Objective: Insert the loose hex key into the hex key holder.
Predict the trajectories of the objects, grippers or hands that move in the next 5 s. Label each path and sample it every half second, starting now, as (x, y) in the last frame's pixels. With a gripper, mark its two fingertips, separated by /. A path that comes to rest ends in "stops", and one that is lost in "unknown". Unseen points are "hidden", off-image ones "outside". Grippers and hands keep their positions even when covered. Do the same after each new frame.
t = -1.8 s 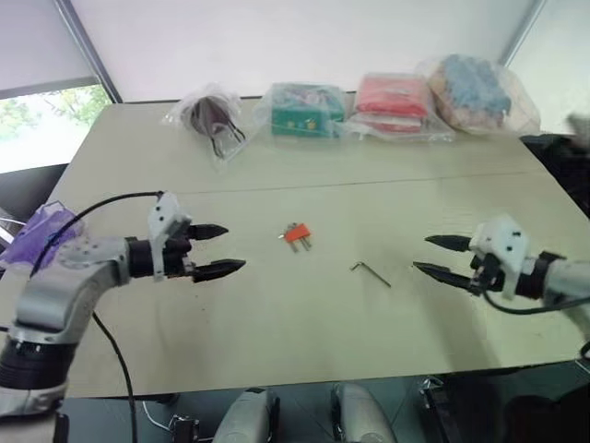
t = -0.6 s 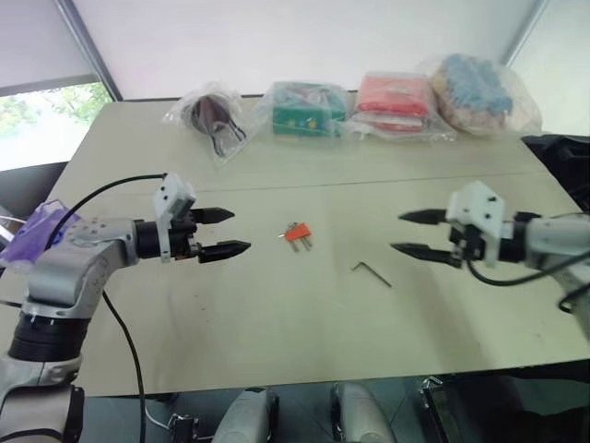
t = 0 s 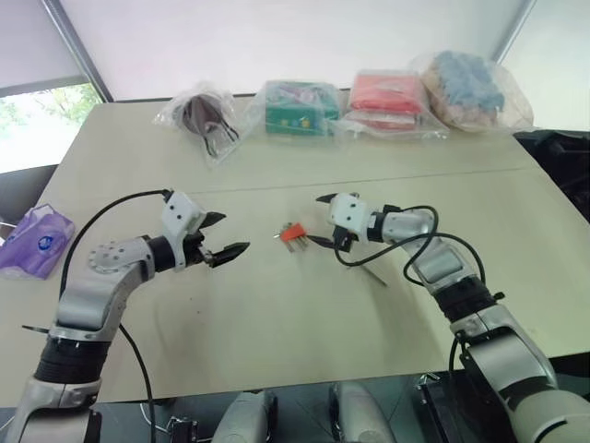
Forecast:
orange hex key holder: (293, 234) (286, 236) (277, 238) (276, 237) (287, 205) (287, 182) (281, 174) (283, 172) stops
left gripper: (227, 215)/(250, 243) (219, 216)/(245, 244) (218, 215)/(245, 243) (216, 216)/(244, 243) (230, 188)/(258, 212) (264, 157)/(286, 173) (280, 154)/(296, 168) (276, 156)/(292, 172) (275, 160)/(289, 178) (280, 170)/(289, 175) (282, 171)/(290, 177)
right gripper: (315, 199)/(305, 235) (302, 206)/(293, 242) (292, 217)/(282, 250) (283, 224)/(279, 245) (293, 195)/(292, 213) (293, 167)/(293, 187) (287, 159)/(288, 180) (289, 158)/(290, 179) stops

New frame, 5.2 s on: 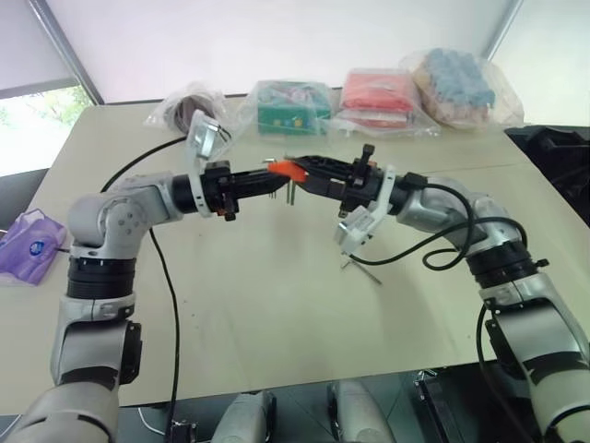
orange hex key holder: (287, 174) (277, 185) (276, 180) (277, 179) (278, 186) (288, 194) (269, 178) (270, 181) (277, 199) (280, 209) (278, 207)
left gripper: (283, 172)/(290, 178) (291, 176)/(301, 186) (292, 174)/(301, 182) (293, 173)/(301, 181) (295, 181)/(303, 187) (304, 192)/(313, 197) (288, 174)/(294, 179) (289, 175)/(295, 181) (296, 194)/(301, 200) (300, 204)/(305, 210) (296, 202)/(301, 209)
right gripper: (291, 160)/(294, 180) (281, 169)/(287, 189) (283, 171)/(287, 187) (286, 169)/(289, 186) (288, 157)/(289, 194) (299, 168)/(299, 203) (315, 177)/(312, 213) (347, 177)/(336, 214) (360, 233)/(348, 258) (365, 249)/(352, 274) (357, 262)/(350, 269)

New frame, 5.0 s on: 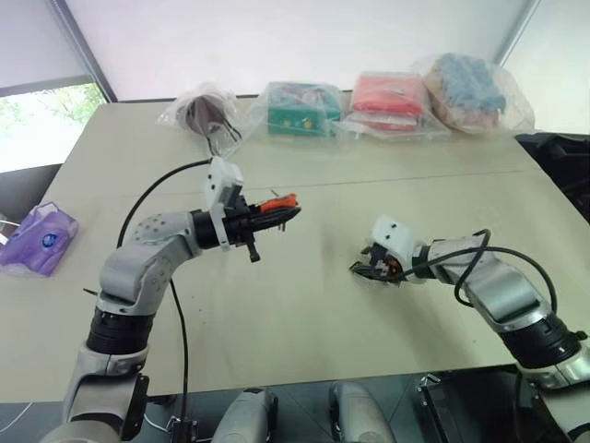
orange hex key holder: (278, 207) (277, 200) (286, 187) (286, 174) (287, 164) (288, 161) (288, 161) (290, 162) stops
L-shaped metal hex key: (368, 273) (360, 252) (348, 137) (335, 102) (316, 89) (306, 102) (305, 113) (306, 117) (306, 119) stops
left gripper: (296, 202)/(301, 209) (295, 196)/(301, 202) (304, 184)/(310, 189) (305, 169)/(311, 174) (306, 159)/(311, 163) (307, 155)/(313, 160) (308, 155)/(313, 160) (309, 156)/(315, 161) stops
right gripper: (357, 262)/(350, 269) (354, 236)/(350, 240) (344, 105)/(339, 113) (342, 67)/(335, 71) (326, 52)/(318, 55) (313, 66)/(304, 71) (311, 79)/(303, 83) (311, 82)/(302, 87) (310, 84)/(302, 88) stops

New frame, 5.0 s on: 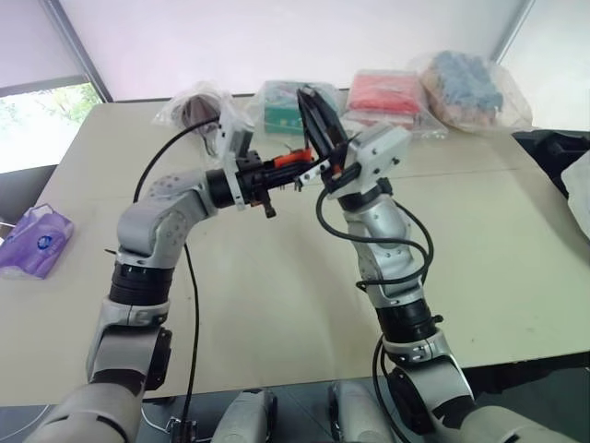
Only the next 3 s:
orange hex key holder: (293, 164) (293, 164) (292, 163) (312, 204) (324, 237) (325, 256) (326, 264)
L-shaped metal hex key: (304, 122) (305, 127) (307, 164) (326, 206) (336, 239) (334, 257) (335, 264)
left gripper: (313, 158)/(318, 163) (313, 158)/(318, 163) (311, 156)/(316, 162) (328, 200)/(334, 204) (330, 229)/(340, 238) (317, 239)/(334, 257) (300, 237)/(320, 259)
right gripper: (307, 86)/(298, 90) (309, 90)/(300, 95) (325, 93)/(281, 121) (416, 148)/(367, 169) (439, 159)/(388, 180) (432, 161)/(381, 182) (428, 161)/(377, 184)

